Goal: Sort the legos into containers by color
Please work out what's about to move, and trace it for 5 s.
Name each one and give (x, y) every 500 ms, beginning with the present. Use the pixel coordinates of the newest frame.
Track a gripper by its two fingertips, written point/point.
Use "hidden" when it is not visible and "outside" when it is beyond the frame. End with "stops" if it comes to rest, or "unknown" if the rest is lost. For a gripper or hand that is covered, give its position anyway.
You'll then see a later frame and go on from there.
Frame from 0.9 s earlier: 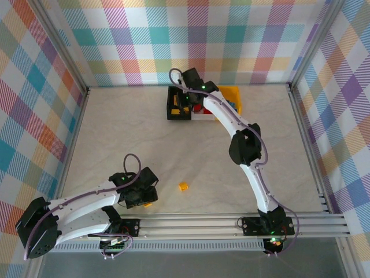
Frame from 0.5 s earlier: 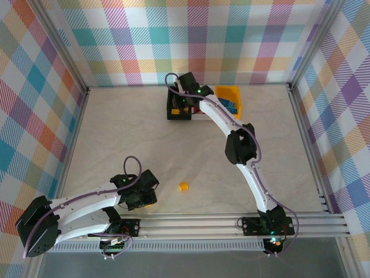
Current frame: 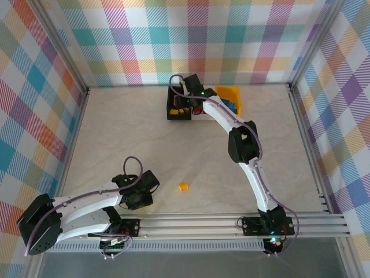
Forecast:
square yellow lego brick: (183, 186) (183, 186) (183, 186) (183, 186) hidden hidden (183, 186) hidden hidden hidden (177, 98)
robot's left gripper: (140, 203)/(148, 201) (151, 179)/(156, 178) (175, 115)/(179, 114) (179, 99)/(183, 98) (177, 103)/(186, 102) (174, 97)/(188, 95) (152, 102)/(172, 100) (116, 144)/(138, 140) (111, 168)/(132, 161) (111, 168)/(133, 161) (113, 157)/(134, 151)
robot's right gripper: (178, 103)/(189, 100) (193, 145)/(208, 143) (197, 182)/(211, 178) (189, 188)/(203, 181) (177, 188)/(191, 180) (179, 188)/(189, 182) (182, 183)/(188, 179) (174, 119)/(180, 117) (173, 101)/(181, 99) (179, 103)/(192, 100) (236, 131)/(254, 131)

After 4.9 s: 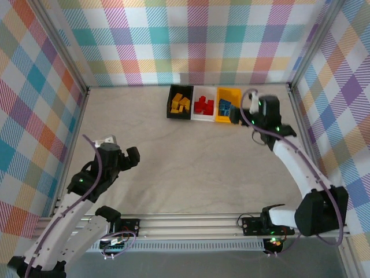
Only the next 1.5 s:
robot's left gripper: (112, 158)/(133, 151) (108, 151)/(130, 147) (112, 142)/(133, 140) (118, 139)/(137, 137)
robot's right gripper: (232, 112)/(249, 112) (241, 136)/(259, 136) (241, 138)/(259, 137) (243, 133)/(263, 132)

